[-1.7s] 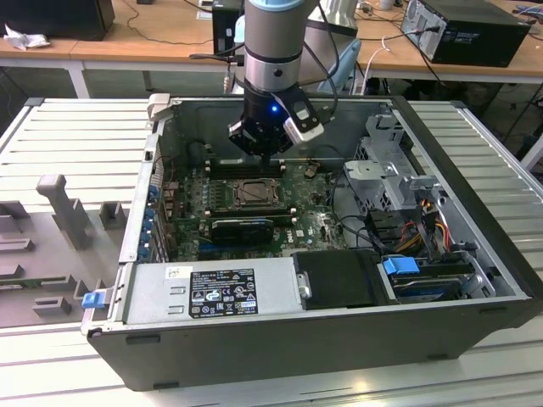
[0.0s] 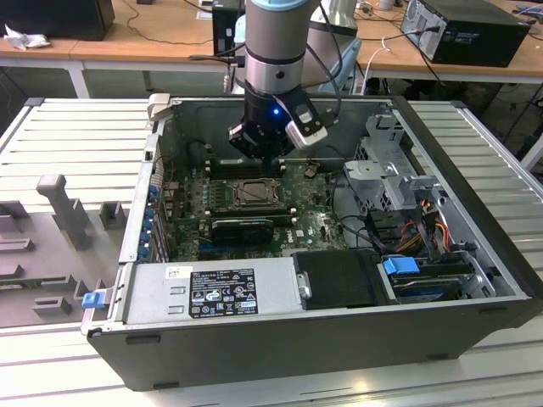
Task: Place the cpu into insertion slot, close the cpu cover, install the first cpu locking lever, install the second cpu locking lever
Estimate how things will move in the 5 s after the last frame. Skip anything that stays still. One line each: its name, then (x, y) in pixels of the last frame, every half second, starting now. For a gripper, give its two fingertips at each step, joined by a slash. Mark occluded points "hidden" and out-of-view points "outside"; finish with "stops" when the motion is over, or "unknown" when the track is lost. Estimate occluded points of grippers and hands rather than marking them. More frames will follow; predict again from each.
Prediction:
gripper: (265, 171)/(265, 171) (266, 180)/(266, 180) (266, 187)/(266, 187) (263, 190)/(263, 190) (252, 195)/(251, 195) (246, 199)/(246, 199) (245, 202)/(245, 202) (242, 203)/(241, 203) (241, 206)/(240, 206) (238, 206)/(238, 206) (235, 207)/(235, 207)

